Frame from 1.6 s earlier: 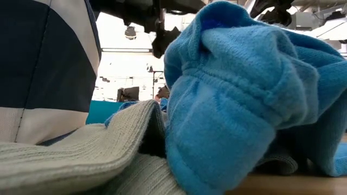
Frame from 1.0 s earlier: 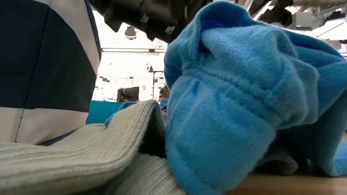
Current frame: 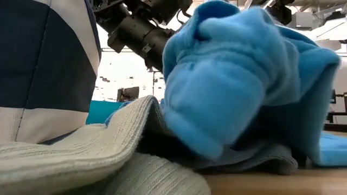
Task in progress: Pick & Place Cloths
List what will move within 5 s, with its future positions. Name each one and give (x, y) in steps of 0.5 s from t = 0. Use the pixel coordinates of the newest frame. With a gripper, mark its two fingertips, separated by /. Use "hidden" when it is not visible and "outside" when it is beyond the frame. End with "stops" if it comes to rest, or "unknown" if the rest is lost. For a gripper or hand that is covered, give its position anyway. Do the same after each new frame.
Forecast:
bright blue garment: (249, 81) (249, 86) (248, 89) (248, 88) (242, 76) (217, 47) (196, 27) (183, 23) (179, 23) (180, 23) (210, 24)
robot's left gripper: (226, 95)/(233, 89) (222, 6)/(222, 5) (235, 32)/(240, 19) (237, 85)/(248, 69) (234, 94)/(238, 90) (230, 21)/(230, 21) outside outside outside outside outside
robot's right gripper: (248, 12)/(252, 25) (248, 11)/(252, 24) (251, 6)/(253, 21) (251, 6)/(253, 21) (250, 6)/(253, 21) (252, 0)/(253, 17) outside outside outside/(176, 5) outside/(169, 9) (198, 11)/(198, 11)

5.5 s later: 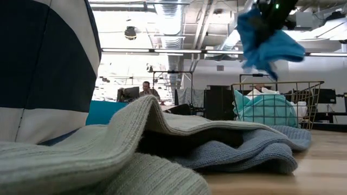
bright blue garment: (268, 43) (273, 76) (275, 90) (275, 89) (274, 89) (277, 93) (281, 94) stops
wire basket with clothes: (277, 106) (277, 106) (281, 106) (284, 106) (284, 106) (285, 106) (289, 106) stops
black sock: (178, 115) (178, 115) (178, 115) (178, 115) (178, 115) (178, 115) (178, 115) (178, 115) (178, 115) (178, 115) (170, 114)
robot's left gripper: outside outside outside outside outside outside outside (190, 4)/outside (190, 60)/(189, 42) (174, 106)/(169, 96) (151, 127)/(146, 124)
robot's right gripper: (256, 46)/(256, 46) (259, 92)/(259, 92) (261, 114)/(263, 114) (256, 86)/(264, 86) (256, 55)/(263, 59) (268, 111)/(269, 111) (259, 97)/(260, 97) (253, 55)/(257, 58) (254, 49)/(259, 54) stops

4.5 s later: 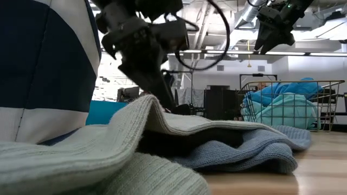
black sock: (178, 115) (170, 114) (163, 102) (161, 49) (115, 38) (101, 73) (91, 97) (93, 105) hidden hidden hidden
grey-blue sock: (241, 150) (239, 146) (239, 142) (248, 136) (249, 135) (249, 135) (249, 135) (249, 135) (249, 134) (247, 118) (220, 97)
pale green sock: (117, 150) (114, 147) (114, 145) (130, 144) (133, 144) (133, 144) (133, 144) (133, 144) (130, 144) (168, 141) (182, 138)
robot's left gripper: (174, 106)/(169, 96) (151, 127)/(146, 124) (166, 90)/(166, 90) (160, 5)/(160, 5) (119, 9)/(119, 9) (99, 50)/(99, 50) (85, 82)/(85, 82) (85, 84)/(88, 83) (84, 83)/(91, 82) (99, 67)/(104, 64) (118, 32)/(122, 21)
robot's right gripper: (254, 50)/(259, 54) (254, 50)/(259, 54) (254, 50)/(258, 54) (254, 50)/(258, 54) (252, 49)/(256, 52) (251, 46)/(255, 51) (244, 55)/(242, 64) (293, 111)/(265, 114) (293, 150)/(274, 145) (259, 112)/(258, 112) (215, 45)/(215, 46)

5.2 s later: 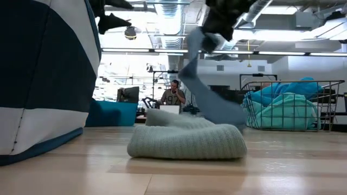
grey-blue sock: (209, 88) (174, 70) (145, 55) (136, 50) (126, 42) (107, 60) (105, 79) (98, 92) (98, 99) (100, 107) (100, 109)
pale green sock: (187, 137) (187, 138) (187, 138) (187, 138) (187, 138) (187, 138) (187, 138) (187, 138) (187, 138) (186, 136) (180, 123)
robot's left gripper: (130, 17)/(133, 2) (146, 26)/(149, 9) (153, 24)/(154, 7) (155, 5)/(155, 5) (126, 7)/(126, 7) (107, 38)/(107, 38) (103, 62)/(103, 62) (90, 78)/(91, 78) (89, 82)/(97, 81) (84, 80)/(97, 80) (92, 70)/(105, 65)
robot's right gripper: (198, 37)/(198, 38) (165, 12)/(165, 12) (153, 2)/(153, 2) outside outside outside (187, 58)/(186, 60) (177, 95)/(176, 95) (175, 107)/(170, 108) (181, 141)/(176, 136) (180, 121)/(180, 121)

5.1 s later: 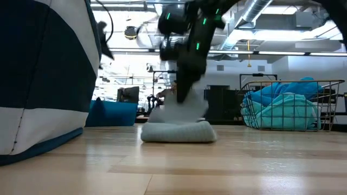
pale green sock: (179, 120) (175, 83) (173, 70) (174, 72) (172, 69) (168, 65) (137, 53) (113, 62) (102, 82) (101, 90) (101, 91)
robot's left gripper: (99, 62)/(111, 55) (128, 26)/(132, 9) (148, 32)/(151, 19) (163, 41)/(165, 25) (177, 37)/(179, 22) (178, 31)/(178, 30) (153, 18)/(153, 18) (115, 38)/(115, 38) (106, 73)/(106, 73) (100, 82)/(102, 81) (93, 82)/(103, 81)
robot's right gripper: (178, 103)/(178, 103) (183, 40)/(183, 40) (183, 28)/(183, 28) (177, 20)/(177, 20) (170, 8)/(170, 8) (168, 0)/(168, 1) outside outside outside outside outside

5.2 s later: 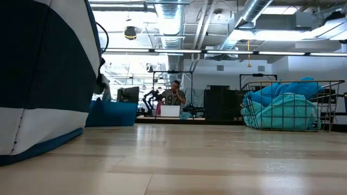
robot's left gripper: (85, 75)/(98, 77) (75, 81)/(86, 85) (91, 55)/(101, 55) (81, 81)/(92, 80) (77, 87)/(90, 86) (98, 37)/(107, 24) outside outside (100, 5)/(100, 5) outside outside

